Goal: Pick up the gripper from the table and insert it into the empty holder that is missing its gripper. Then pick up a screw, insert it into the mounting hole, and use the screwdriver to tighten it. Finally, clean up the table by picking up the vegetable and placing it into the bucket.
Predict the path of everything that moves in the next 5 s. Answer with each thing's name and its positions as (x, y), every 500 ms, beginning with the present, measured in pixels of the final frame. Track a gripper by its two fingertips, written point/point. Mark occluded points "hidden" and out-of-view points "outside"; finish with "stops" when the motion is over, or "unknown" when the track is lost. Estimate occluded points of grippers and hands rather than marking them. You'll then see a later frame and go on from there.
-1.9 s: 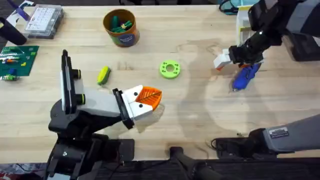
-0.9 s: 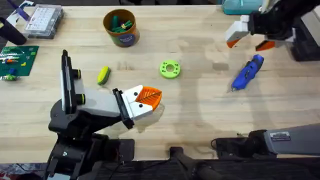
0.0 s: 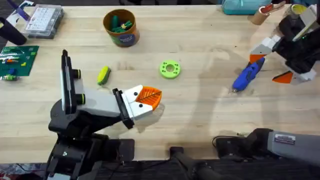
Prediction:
blue electric screwdriver: (249, 74) (248, 73) (248, 73) (247, 73) (247, 73) (248, 71) (250, 70) (275, 41) (284, 20) (274, 11) (229, 3)
robot's right gripper: (252, 61)/(273, 78) (245, 60)/(263, 75) (246, 56)/(262, 71) (240, 61)/(256, 75) (247, 66)/(253, 71) (250, 68)/(250, 68) (252, 64)/(252, 64) (280, 32)/(280, 32) outside outside outside

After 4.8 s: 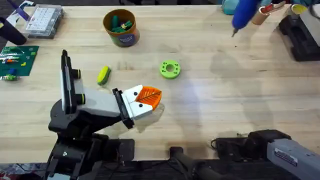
blue electric screwdriver: (247, 5) (202, 0) (166, 0) (154, 0) (137, 5) (120, 18) (113, 30) (111, 37) (110, 44) (107, 48) (107, 48)
robot's right gripper: outside outside outside outside outside outside (78, 19)/(78, 19) (90, 40)/(90, 40) (96, 51)/(96, 51) (96, 54)/(96, 54) (96, 54)/(96, 54)

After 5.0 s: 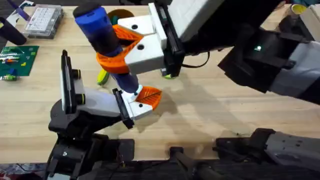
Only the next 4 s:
blue electric screwdriver: (107, 48) (107, 49) (107, 47) (107, 45) (98, 8) (117, 14) (164, 16) (186, 24) (198, 26)
robot's right gripper: (96, 54)/(96, 54) (96, 54)/(96, 54) (99, 57)/(99, 57) (100, 56)/(100, 56) outside outside (156, 10)/(156, 10) (176, 26)/(176, 26) (181, 28)/(181, 28)

